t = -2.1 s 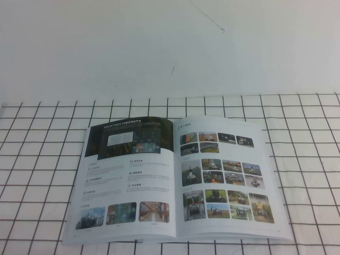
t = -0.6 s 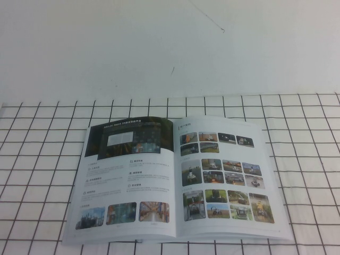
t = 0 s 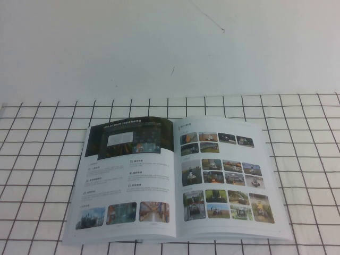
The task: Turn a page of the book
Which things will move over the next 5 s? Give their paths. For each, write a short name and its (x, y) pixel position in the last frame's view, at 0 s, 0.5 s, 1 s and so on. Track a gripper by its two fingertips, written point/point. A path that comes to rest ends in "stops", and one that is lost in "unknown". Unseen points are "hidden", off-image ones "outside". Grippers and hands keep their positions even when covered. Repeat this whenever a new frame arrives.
robot's left gripper: outside outside outside outside (93, 131)/(93, 131) (148, 160)/(148, 160) (127, 199)/(127, 199) stops
robot's right gripper: outside outside outside outside outside (329, 165)/(329, 165) (293, 175)/(293, 175) (268, 194)/(280, 193) (266, 192)/(280, 192) (264, 196)/(278, 196) (243, 184)/(253, 186)

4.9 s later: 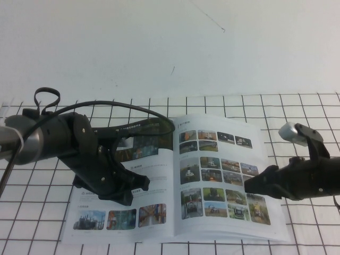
book page with photos and a blank back: (225, 175) (226, 174) (226, 174) (225, 175) (226, 172) (228, 164) (216, 149) (189, 142) (167, 152) (125, 158) (126, 177)
robot's left gripper: (128, 201)/(128, 201) (128, 201)/(128, 201) (128, 201)/(128, 201) (128, 201)/(128, 201) (128, 201)/(128, 201) (129, 201)/(129, 201) (129, 201)/(129, 201) (132, 195)/(132, 195) (113, 124)/(113, 124) (82, 93)/(82, 93) (61, 103)/(61, 103)
robot's right gripper: (247, 188)/(259, 189) (257, 172)/(266, 175) (273, 175)/(286, 178) (264, 188)/(275, 193) (256, 184)/(265, 191) (253, 154)/(258, 159) (240, 125)/(244, 126) (178, 141)/(185, 136) (173, 140)/(180, 134) (114, 201)/(122, 192) (123, 181)/(124, 178)

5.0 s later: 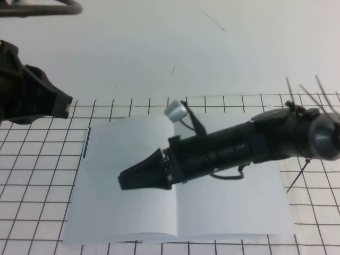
robot's left gripper: (61, 103)/(61, 103) outside outside outside (12, 236)/(12, 236) (12, 236)/(12, 236) outside outside stops
robot's right gripper: (123, 181)/(124, 178) (216, 94)/(216, 94) outside outside outside outside outside outside outside outside outside

